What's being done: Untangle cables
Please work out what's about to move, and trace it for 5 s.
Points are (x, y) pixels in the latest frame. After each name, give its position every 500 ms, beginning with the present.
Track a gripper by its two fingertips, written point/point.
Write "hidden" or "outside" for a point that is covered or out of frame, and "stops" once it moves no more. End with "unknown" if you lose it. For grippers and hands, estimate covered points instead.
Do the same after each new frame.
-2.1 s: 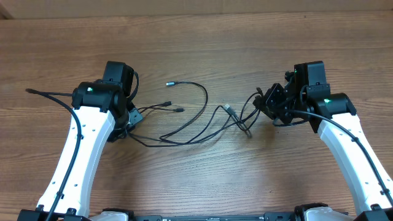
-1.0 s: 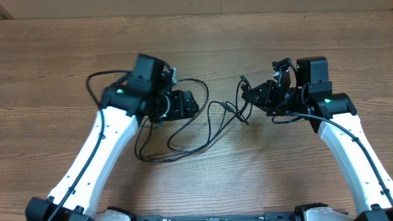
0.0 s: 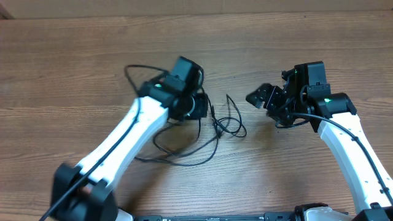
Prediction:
short thin black cable: (193, 126) (190, 120) (190, 120) (190, 119) (190, 116) (190, 106) (185, 106) (187, 106) (192, 101) (189, 99) (183, 100)
long black cable with silver plug: (209, 132) (208, 130) (208, 130) (208, 130) (204, 128) (197, 115) (187, 121) (194, 135) (206, 139) (208, 136) (208, 136)
robot's left gripper: (202, 109)/(202, 109) (195, 100)/(195, 100) (193, 99)/(193, 99) (194, 98)/(194, 98) (204, 90)/(204, 90) (214, 81)/(214, 81) (182, 80)/(182, 80) (194, 66)/(194, 66) (209, 74)/(209, 74) (195, 60)/(195, 60) (181, 60)/(181, 60)
robot's right gripper: (247, 98)/(268, 112) (247, 103)/(268, 121) (261, 104)/(283, 117) (241, 127)/(254, 139) (222, 130)/(235, 143) (219, 113)/(234, 128) (236, 108)/(251, 124) (218, 122)/(232, 124) (201, 117)/(218, 122) (199, 134)/(218, 130) (205, 137)/(219, 128)

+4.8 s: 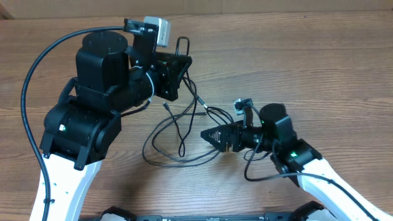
short thin black cable: (185, 98) (180, 102) (176, 104) (182, 113) (238, 81) hidden hidden hidden hidden (387, 119) (387, 119)
robot's left gripper: (188, 60)/(188, 60) (176, 58)/(177, 58) (166, 60)/(166, 60) (158, 63)/(158, 63) (137, 94)/(170, 77) (146, 101)/(177, 86) stops
robot's right gripper: (203, 134)/(219, 128) (201, 143)/(214, 133) (179, 143)/(199, 126) (180, 133)/(180, 133) (269, 54)/(269, 53) outside outside outside outside outside (284, 67)/(308, 88)

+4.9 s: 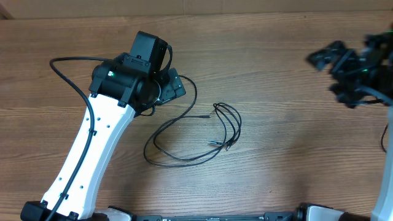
long black cable with silver plug: (212, 134) (212, 134) (212, 134) (212, 134) (212, 134) (212, 134) (211, 131) (211, 114) (212, 100) (241, 88) (292, 91)
black USB cable: (176, 129) (176, 129) (176, 129) (176, 129) (176, 129) (176, 129) (176, 129) (179, 124) (180, 121) (182, 123) (184, 126)
robot's left gripper: (145, 104)/(177, 89) (145, 104)/(177, 89) (145, 104)/(177, 89) (145, 103)/(177, 88) (145, 103)/(177, 88) (145, 103)/(177, 88) (145, 103)/(177, 88) (146, 101)/(177, 86) (169, 99)/(199, 88) (204, 125)/(204, 125) (167, 118)/(167, 118)
robot's right gripper: (302, 62)/(324, 86) (246, 88)/(276, 101) (244, 97)/(276, 108) (229, 108)/(255, 120) (205, 131)/(231, 133) (214, 122)/(235, 118) (223, 119)/(223, 119) (217, 73)/(217, 73) (217, 76)/(217, 76) (264, 39)/(264, 39) outside

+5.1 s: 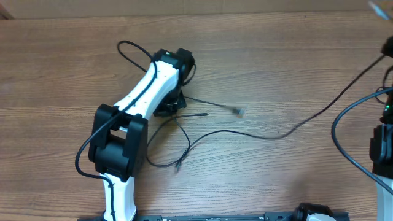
long black cable with silver plug: (304, 107) (319, 86) (310, 80) (355, 68) (348, 50) (340, 47) (331, 48) (325, 49) stops
robot's left gripper: (163, 116)/(164, 116) (166, 114)/(166, 114) (158, 116)/(184, 107) (162, 109)/(188, 99) stops
robot's right gripper: outside outside outside outside (345, 22)/(350, 23) (344, 36)/(375, 53) (313, 62)/(341, 84) (257, 110)/(290, 116) (257, 139)/(284, 150) (234, 152)/(255, 162) (234, 152)/(256, 163)

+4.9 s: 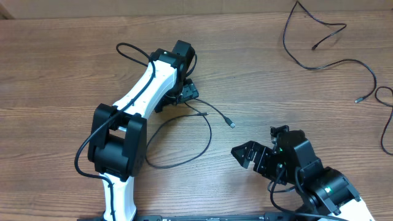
black USB cable: (187, 130) (187, 130) (187, 130) (187, 130) (187, 130) (187, 130) (187, 130) (187, 130) (187, 130) (187, 126) (187, 115)
robot's left gripper: (162, 109)/(188, 99) (162, 109)/(188, 99) (162, 109)/(188, 99) (164, 108)/(190, 100) (157, 96)/(187, 92) (126, 97)/(163, 88) (134, 131)/(167, 121) (165, 134)/(193, 126) (188, 137)/(214, 140) (208, 132)/(209, 132) (194, 85)/(194, 85)
robot's right gripper: (234, 152)/(256, 163) (234, 148)/(258, 161) (227, 142)/(250, 154) (229, 141)/(252, 153) (229, 140)/(252, 153) (229, 140)/(252, 152) (229, 140)/(253, 152) (229, 140)/(253, 152) (229, 140)/(253, 152) (229, 140)/(253, 152) (219, 134)/(242, 137)

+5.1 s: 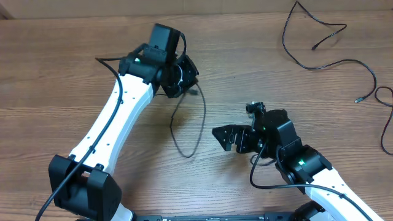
black USB cable: (187, 113) (193, 116) (218, 103) (247, 87) (269, 70) (261, 53) (247, 37) (244, 39) (243, 46) (242, 53) (242, 54)
robot's left gripper: (197, 81)/(197, 81) (212, 87)/(212, 87) (181, 102)/(208, 90) (173, 99)/(202, 89) stops
robot's right gripper: (215, 131)/(237, 130) (211, 113)/(212, 112) (254, 79)/(254, 79) (291, 21)/(291, 21) (268, 49)/(268, 49) (252, 15)/(252, 15) outside (263, 25)/(287, 35) (302, 47)/(333, 60) (316, 99)/(352, 110) (313, 131)/(349, 135)

